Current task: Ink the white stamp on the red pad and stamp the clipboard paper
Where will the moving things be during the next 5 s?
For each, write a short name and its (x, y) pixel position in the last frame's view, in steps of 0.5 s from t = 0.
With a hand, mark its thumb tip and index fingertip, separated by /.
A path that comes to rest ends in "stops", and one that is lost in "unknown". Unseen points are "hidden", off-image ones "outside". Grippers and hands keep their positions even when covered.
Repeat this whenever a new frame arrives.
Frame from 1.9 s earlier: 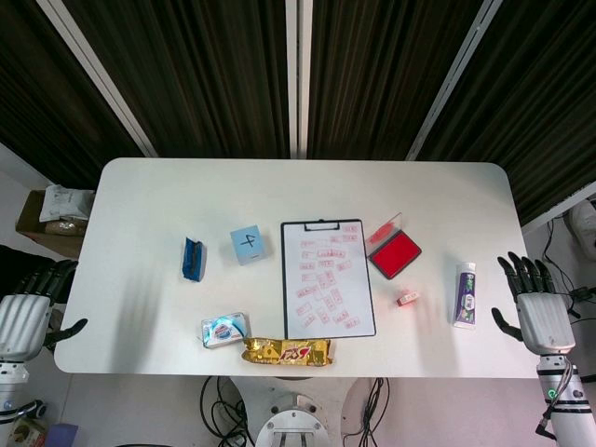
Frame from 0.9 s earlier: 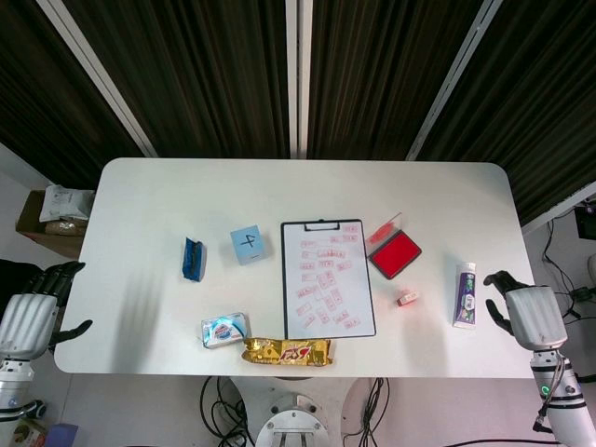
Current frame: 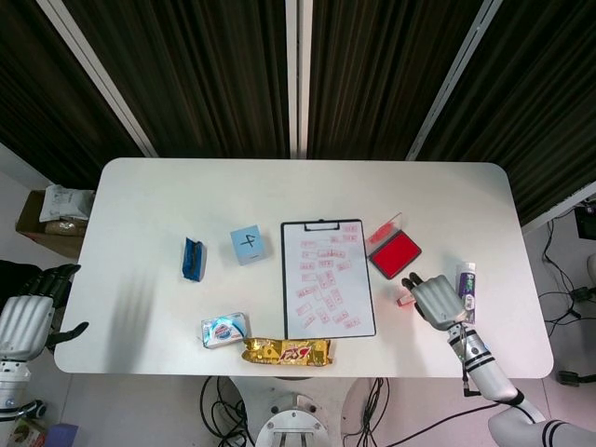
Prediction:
small white stamp: (408, 298) (408, 298) (407, 298) (406, 290) (404, 262) (400, 252) (397, 251) (396, 251) (394, 250) (373, 276) (369, 304)
left robot hand: (88, 323)/(80, 265) (87, 323)/(79, 265) (87, 324)/(78, 266) (84, 324)/(75, 267) (81, 325)/(71, 267) stops
right robot hand: (414, 303)/(403, 282) (411, 303)/(401, 285) (408, 302)/(401, 287) (408, 294)/(402, 280) (405, 267)/(399, 253) (400, 257)/(393, 243) (397, 256)/(388, 242) (396, 256)/(387, 242) (394, 254)/(386, 239) (378, 278)/(372, 265) (372, 307)/(360, 294)

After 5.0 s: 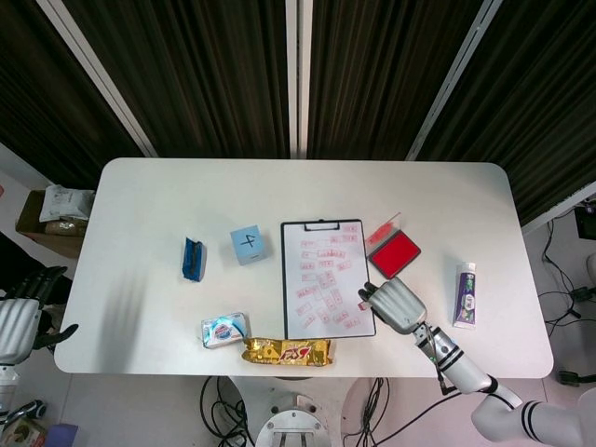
small white stamp: (369, 304) (362, 307) (360, 309) (361, 309) (361, 310) (362, 303) (382, 291) (414, 292) (409, 295) (405, 297) (400, 296)
right robot hand: (372, 307)/(360, 294) (365, 310)/(353, 297) (363, 312)/(351, 298) (362, 312)/(351, 299) (362, 313)/(351, 300) (365, 307)/(355, 294) (386, 295)/(379, 281) (416, 296)/(408, 282) (410, 300)/(402, 286) (406, 302)/(399, 288) (407, 305)/(395, 286)
human hand: outside (13, 183)/(16, 185) (12, 198)/(15, 202) (12, 237)/(12, 245) outside outside (6, 200)/(6, 206) (9, 234)/(9, 241) outside (3, 195)/(3, 202) (9, 213)/(9, 223)

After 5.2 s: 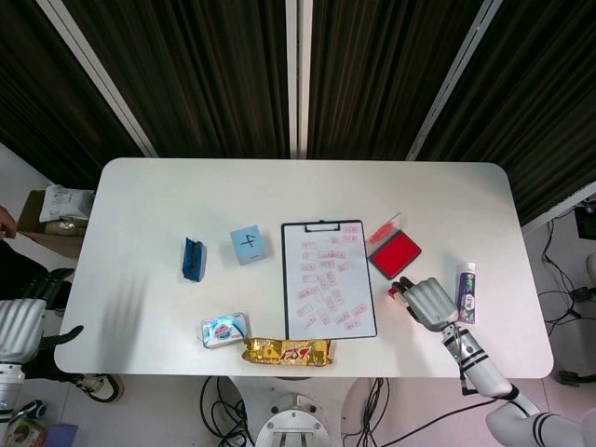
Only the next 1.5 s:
right robot hand: (407, 307)/(393, 285) (404, 303)/(390, 280) (400, 296)/(388, 274) (399, 293)/(387, 273)
human hand: (14, 225)/(13, 237) (10, 238)/(9, 250) (11, 212)/(10, 224) (12, 201)/(11, 212)

